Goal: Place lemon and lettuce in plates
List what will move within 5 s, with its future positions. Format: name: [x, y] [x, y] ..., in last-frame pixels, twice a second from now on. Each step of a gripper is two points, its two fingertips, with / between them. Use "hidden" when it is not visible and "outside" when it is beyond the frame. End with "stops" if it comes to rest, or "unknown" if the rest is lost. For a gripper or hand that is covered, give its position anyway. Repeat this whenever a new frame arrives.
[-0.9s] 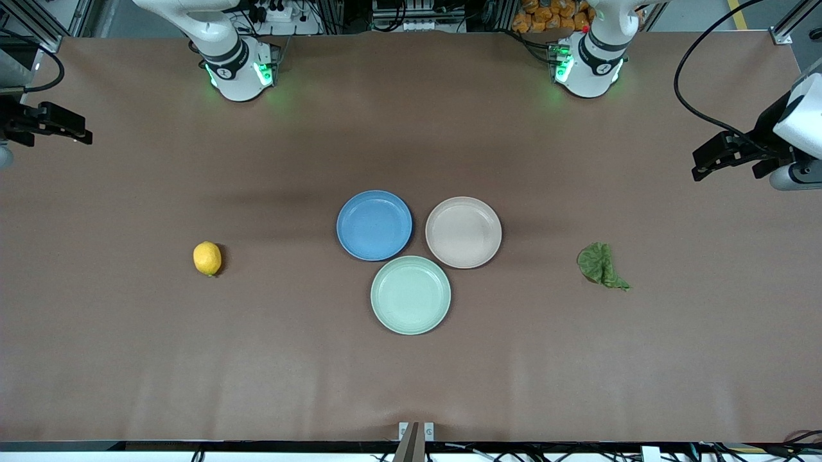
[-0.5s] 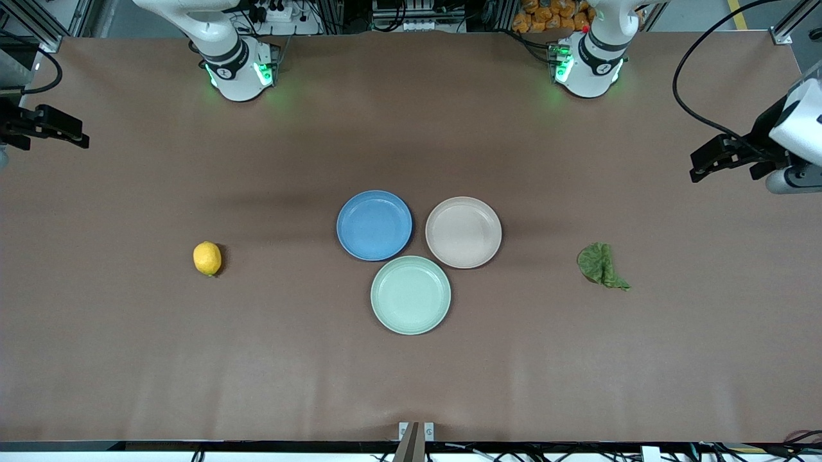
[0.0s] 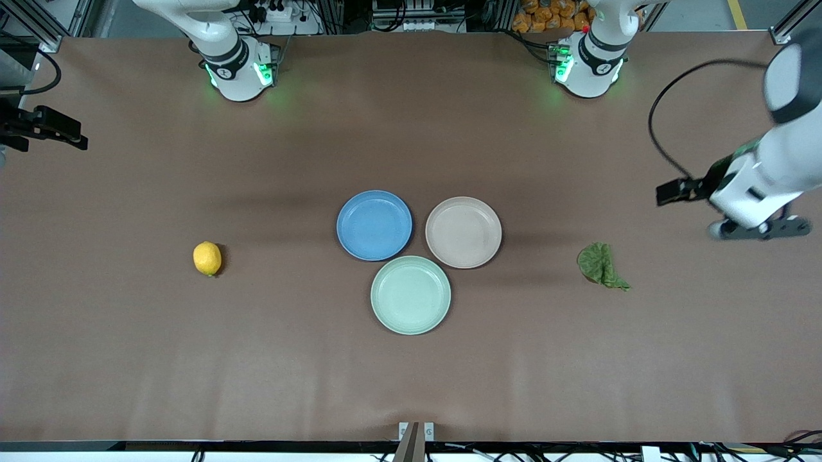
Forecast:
yellow lemon: [207, 259] [207, 259] [207, 259] [207, 259] [207, 259] [207, 259] [207, 259] [207, 260] [208, 260] [212, 260] [230, 259]
robot's left gripper: [659, 204]/[705, 201] [616, 238]/[654, 236] [578, 248]/[612, 244] [578, 261]/[612, 258] [582, 264]/[609, 262] [587, 264]/[604, 263] [595, 265]/[596, 265] [591, 270]/[592, 270] [544, 262]/[545, 262] [485, 242]/[486, 241] [472, 238]/[475, 237]
robot's right gripper: [31, 147]/[85, 145] [32, 148]/[86, 146] [56, 171]/[106, 169] [101, 207]/[146, 203] [139, 225]/[178, 221] [171, 240]/[206, 237] [182, 247]/[216, 245] [192, 254]/[224, 252] [200, 257]/[230, 255] [208, 257]/[228, 255] [220, 257]/[241, 255]

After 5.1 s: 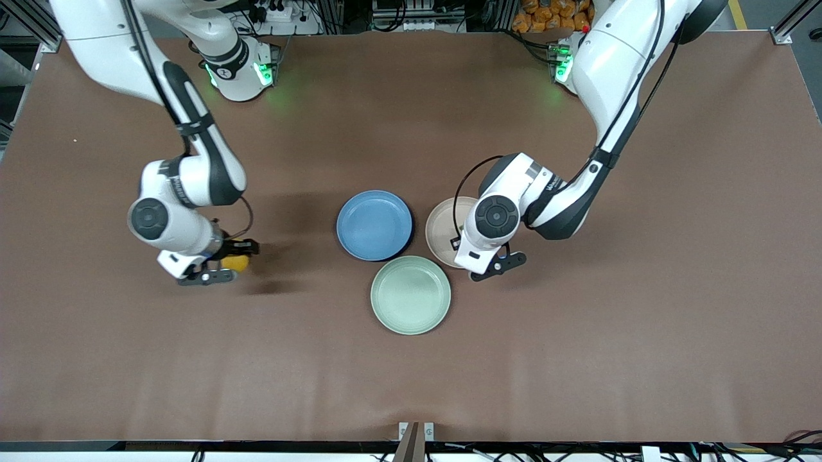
yellow lemon: [234, 259] [291, 249] [342, 237] [365, 235] stops
robot's left gripper: [471, 241]/[478, 238] [482, 256]/[516, 241] [566, 257]/[610, 244] [628, 218]/[680, 207] [675, 193]/[730, 191] [677, 178]/[731, 175] [674, 174]/[728, 171] [675, 175]/[729, 172] [678, 175]/[732, 172] [681, 171]/[736, 168] [681, 168]/[737, 166]
robot's right gripper: [230, 256]/[251, 254] [286, 247]/[307, 246] [334, 234]/[354, 233] [358, 234]/[378, 232] [356, 234]/[382, 232] [349, 235]/[382, 234] [335, 240]/[369, 236] [270, 252]/[305, 247] [207, 258]/[244, 258] [156, 250]/[195, 251] [122, 224]/[163, 226]

